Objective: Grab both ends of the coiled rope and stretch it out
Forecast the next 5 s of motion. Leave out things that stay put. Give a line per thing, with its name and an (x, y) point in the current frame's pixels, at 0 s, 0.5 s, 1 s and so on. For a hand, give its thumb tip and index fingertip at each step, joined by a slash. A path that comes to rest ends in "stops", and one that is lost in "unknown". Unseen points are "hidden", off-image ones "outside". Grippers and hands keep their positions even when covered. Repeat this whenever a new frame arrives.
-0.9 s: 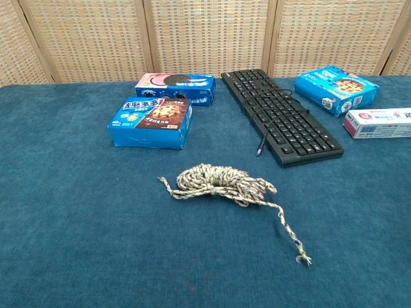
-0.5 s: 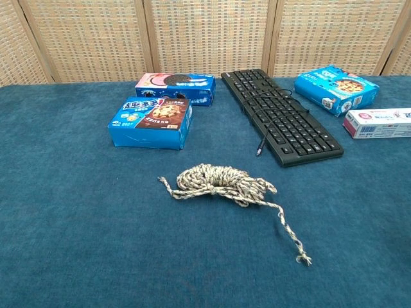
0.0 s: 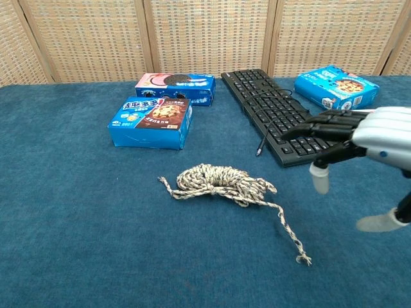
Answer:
left robot hand: outside outside outside outside outside (9, 101)/(0, 51) (56, 156)/(72, 106) (121, 190)/(148, 155) (159, 186)/(175, 167) (164, 187)/(176, 176) (165, 187)/(174, 178)
right robot hand: (358, 225)/(323, 193) (316, 241)/(290, 222) (303, 247)/(284, 235) (302, 243)/(290, 236) (295, 239)/(290, 237) (291, 230)/(289, 229) (303, 221)/(300, 219) (313, 214)/(311, 212) (319, 213)/(316, 211) stops

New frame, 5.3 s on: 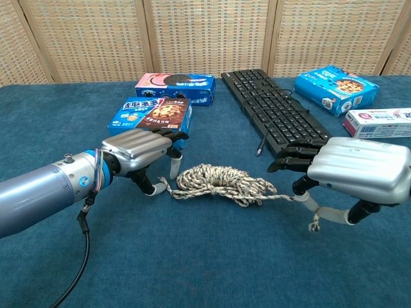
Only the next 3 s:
left robot hand: (165, 186)/(172, 178) (164, 186)/(170, 179) (167, 186)/(170, 182) (161, 179)/(163, 176) (124, 152)/(127, 148) (87, 141)/(89, 137) (57, 139)/(71, 93)
right robot hand: (318, 212)/(316, 210) (322, 212)/(319, 210) (325, 212)/(322, 210) (330, 208)/(327, 206) (357, 189)/(355, 187) (400, 177)/(399, 170) outside

